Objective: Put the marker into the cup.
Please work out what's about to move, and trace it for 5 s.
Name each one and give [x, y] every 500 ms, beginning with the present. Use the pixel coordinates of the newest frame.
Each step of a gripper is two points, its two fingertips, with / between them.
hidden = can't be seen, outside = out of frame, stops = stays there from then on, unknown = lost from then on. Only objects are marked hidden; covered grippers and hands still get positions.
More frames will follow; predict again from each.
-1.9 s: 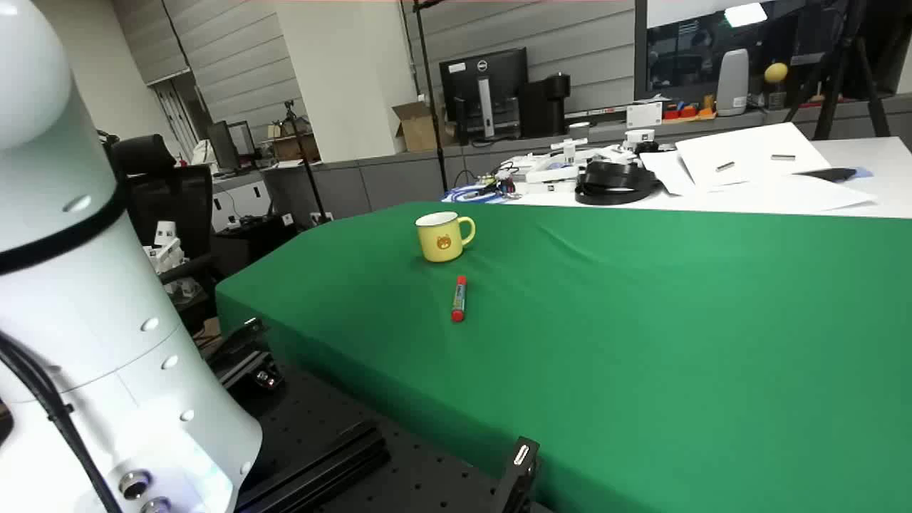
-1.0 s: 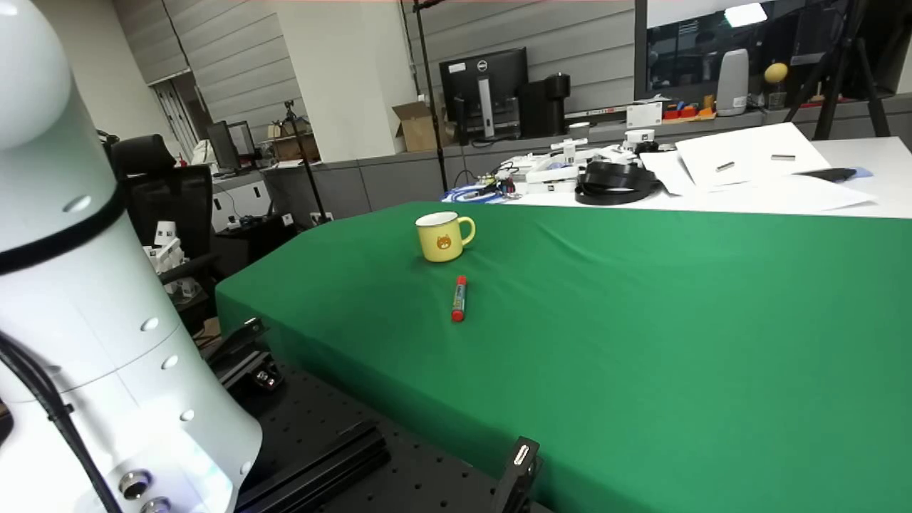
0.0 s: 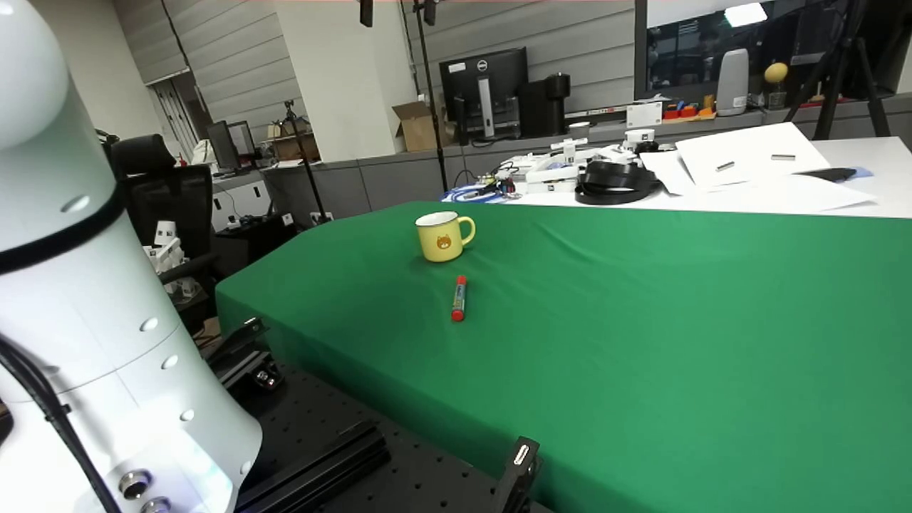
gripper: [429, 24]/[371, 27] [463, 44]/[397, 50] [463, 45]/[398, 51] [473, 89]/[411, 97] [478, 165]/[420, 173] [487, 224]/[431, 231] [490, 233]/[435, 239] [483, 233]/[430, 241] [483, 242]/[433, 252] [479, 255]/[431, 263] [478, 264]/[431, 271]

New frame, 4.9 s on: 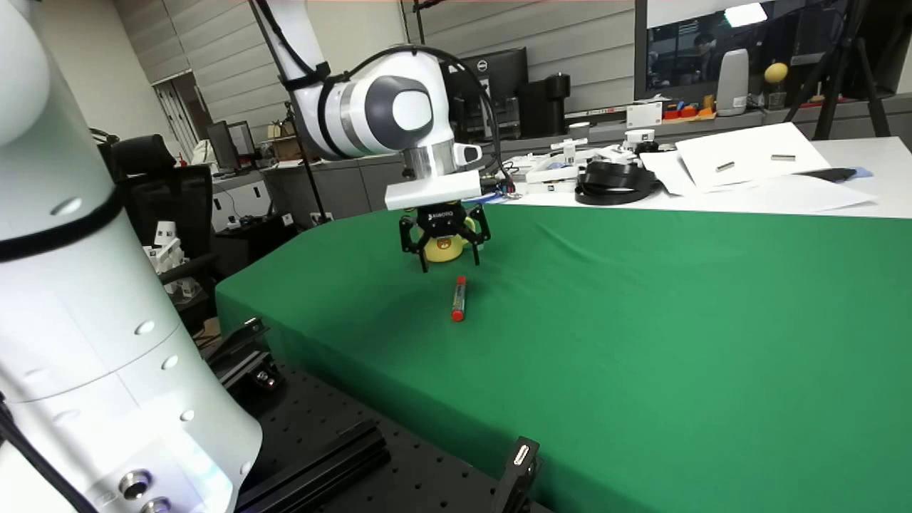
red and grey marker: [459, 299] [459, 299] [459, 299] [457, 300] [454, 292] [454, 261] [453, 229] [457, 197] [461, 183] [454, 169] [442, 138]
gripper: [476, 261]/[430, 269] [479, 269]/[432, 275] [478, 274]/[432, 280] [468, 282]/[444, 285] [465, 284]/[455, 286] [468, 272]/[457, 273] [456, 226]/[446, 227] [467, 185]/[457, 187] [468, 167]/[457, 169] [468, 169]/[457, 171] [450, 124]/[441, 128]

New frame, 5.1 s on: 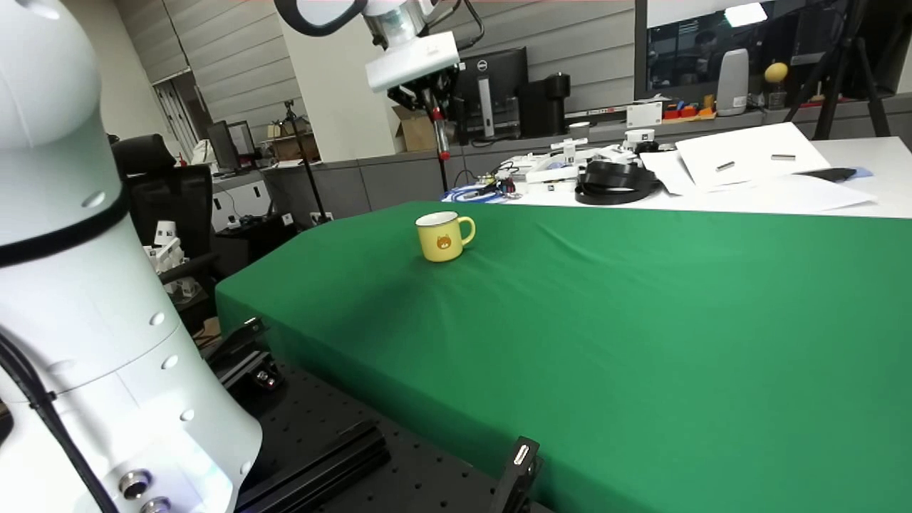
red and grey marker: [440, 134] [424, 93] [426, 97] [426, 97] [422, 118] [421, 143] [424, 165] [428, 183] [431, 202] [431, 215] [442, 227]
gripper: [444, 116]/[434, 119] [422, 69]/[413, 73] [425, 75]/[416, 78] [424, 75]/[416, 79] [422, 88]/[413, 91] [422, 124]/[413, 126] [422, 143]/[413, 145] [427, 160]/[419, 161] [432, 174]/[423, 175] [431, 187]/[421, 188] [443, 157]/[413, 163]

